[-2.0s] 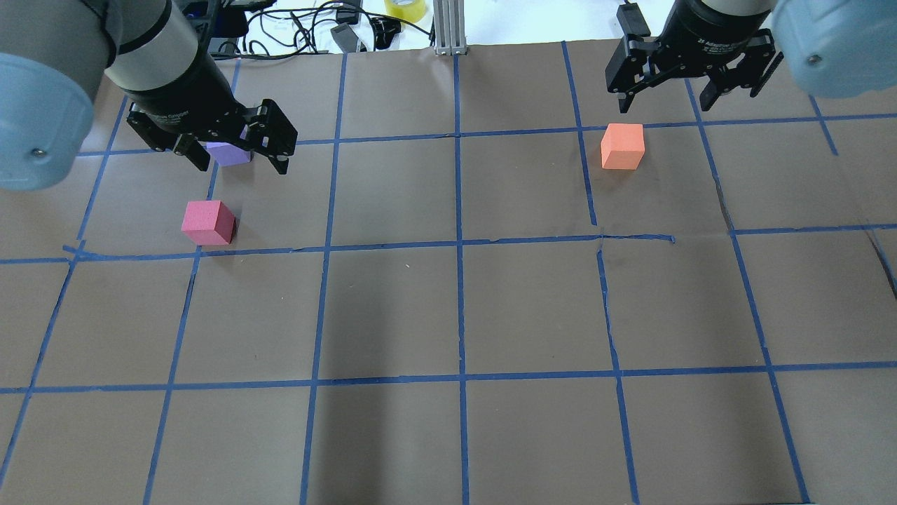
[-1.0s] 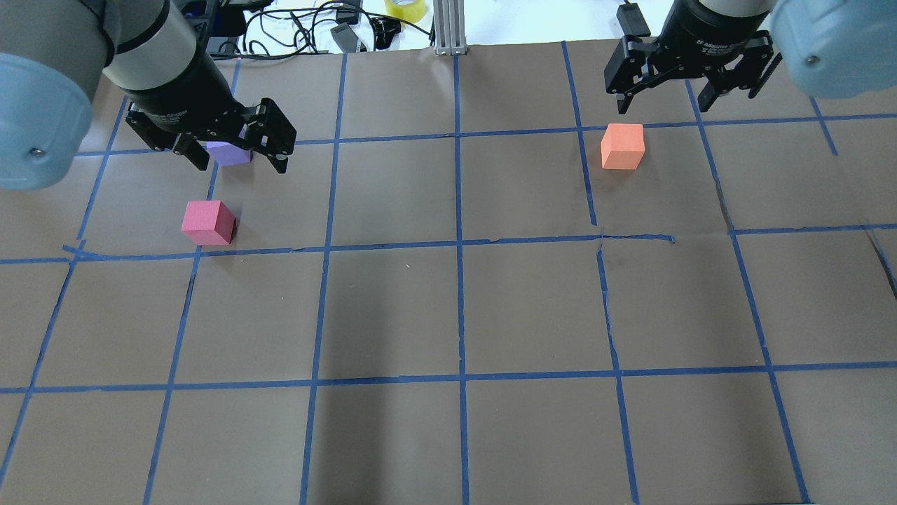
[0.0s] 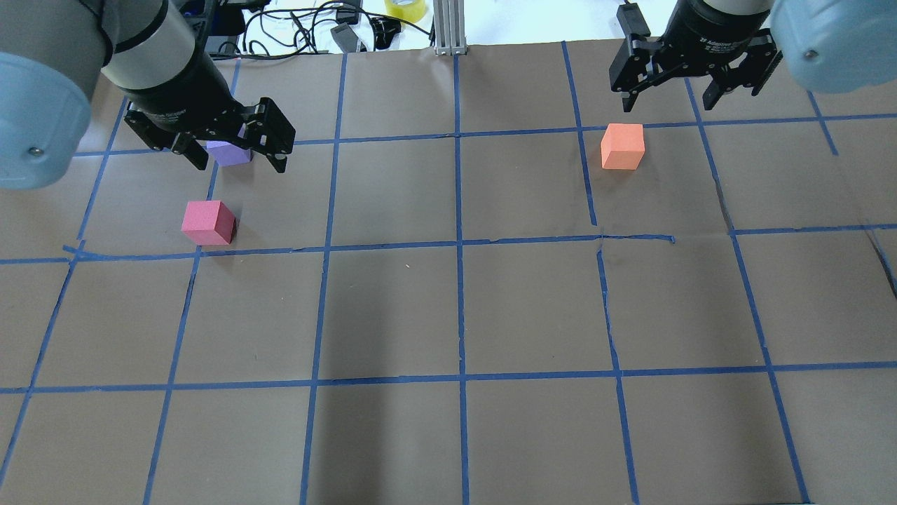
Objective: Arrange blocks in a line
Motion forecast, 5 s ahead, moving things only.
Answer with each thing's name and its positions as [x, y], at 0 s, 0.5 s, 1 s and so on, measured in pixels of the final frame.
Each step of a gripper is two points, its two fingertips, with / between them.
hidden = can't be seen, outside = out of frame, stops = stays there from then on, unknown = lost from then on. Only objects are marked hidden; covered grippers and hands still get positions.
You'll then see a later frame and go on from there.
orange block: [622, 146] [622, 146] [622, 146] [622, 146] [622, 146] [622, 146] [622, 146] [619, 141] [583, 140] [515, 147] [446, 154]
robot's right gripper: [630, 104]/[703, 104] [627, 86]/[691, 88] [608, 89]/[661, 91] [608, 119]/[657, 119] [605, 140]/[652, 140] [602, 147]/[647, 148] [605, 150]/[639, 150] [607, 145]/[637, 145] [569, 139]/[599, 137] [483, 144]/[513, 142] [432, 156]/[461, 154]

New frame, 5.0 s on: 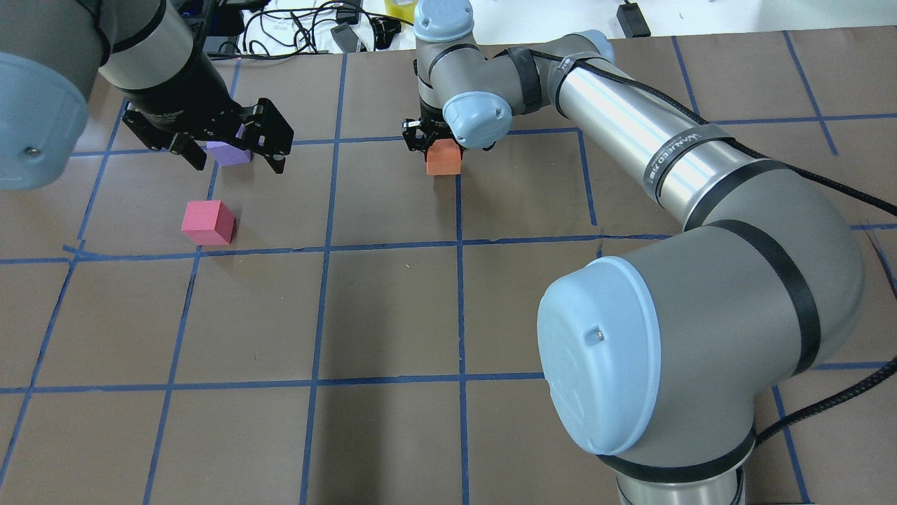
orange block: [444, 154] [437, 158] [437, 160] [437, 160] [437, 160] [437, 160] [437, 160] [437, 160] [437, 160] [437, 160] [425, 156]
robot's left gripper: [208, 165]/[280, 167] [208, 166]/[280, 168] [208, 165]/[280, 167] [207, 165]/[279, 167] [201, 150]/[270, 150] [274, 149]/[333, 145] [366, 159]/[416, 153] [406, 159]/[454, 151] [410, 159]/[455, 150] [415, 166]/[455, 158] [416, 164]/[443, 159]
robot's right gripper: [431, 156]/[461, 155] [425, 160]/[454, 159] [419, 162]/[462, 160] [431, 129]/[480, 128] [493, 93]/[553, 91] [567, 138]/[637, 133] [580, 143]/[652, 137] [591, 124]/[663, 120] [600, 120]/[673, 116] stops

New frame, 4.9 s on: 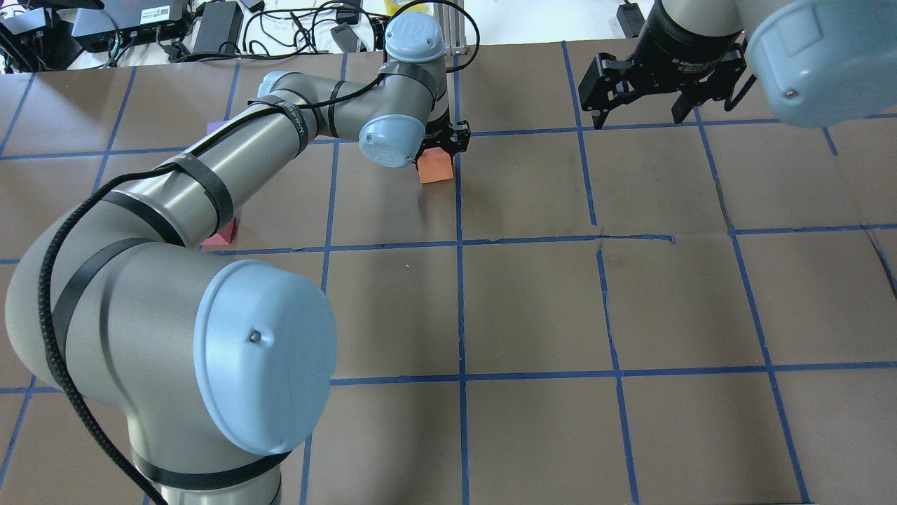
orange block: [435, 160] [389, 146] [314, 137] [265, 147] [215, 157] [211, 163] [215, 171] [216, 179] stops
robot's left gripper: [419, 166]/[448, 161] [375, 149]/[403, 144] [300, 144]/[330, 140] [225, 153]/[254, 151] [202, 161]/[230, 161] [206, 168]/[233, 168] [209, 176]/[236, 176] [208, 185]/[234, 185] [194, 180]/[238, 180] [185, 157]/[237, 161] [209, 133]/[270, 144]

